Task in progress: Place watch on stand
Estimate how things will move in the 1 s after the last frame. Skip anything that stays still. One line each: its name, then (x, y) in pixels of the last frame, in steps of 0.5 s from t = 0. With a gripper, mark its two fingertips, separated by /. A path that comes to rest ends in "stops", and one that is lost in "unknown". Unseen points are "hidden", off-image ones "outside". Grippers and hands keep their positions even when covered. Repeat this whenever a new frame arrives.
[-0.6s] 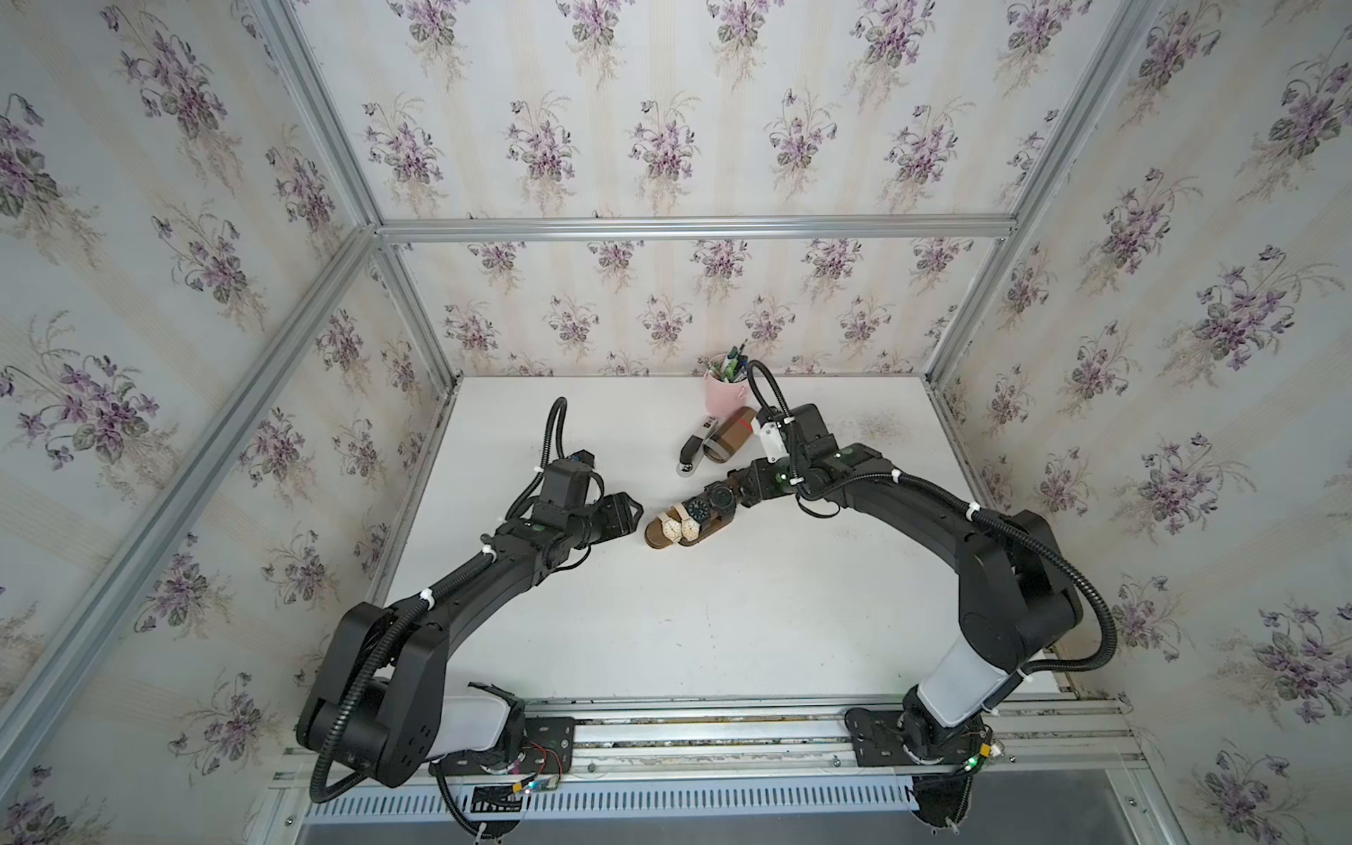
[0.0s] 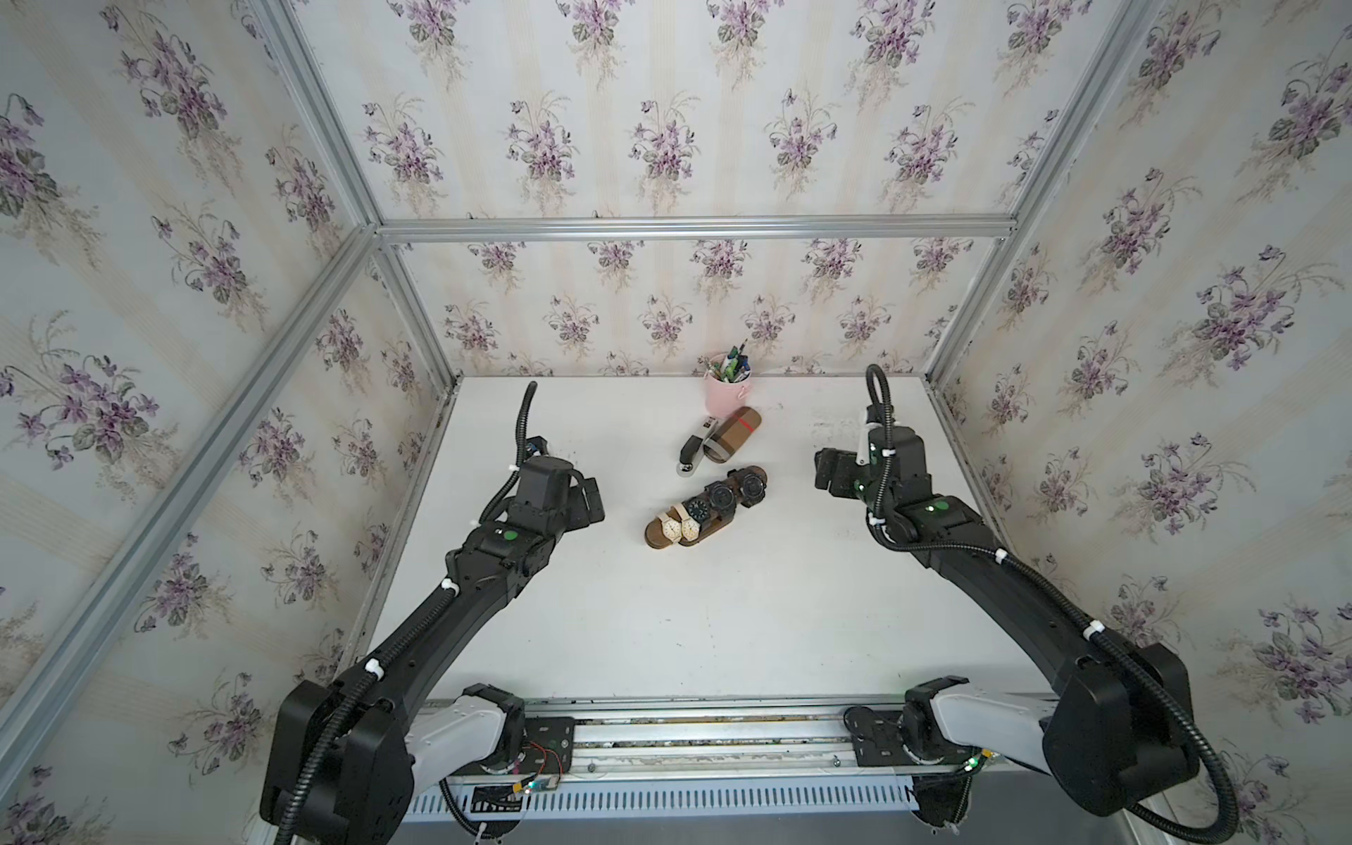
robot's left gripper: (537, 502)/(591, 490) (502, 515)/(556, 507) (528, 505)/(578, 509)
robot's right gripper: (817, 457)/(864, 463) (867, 489)/(920, 506) (865, 488)/(918, 499)

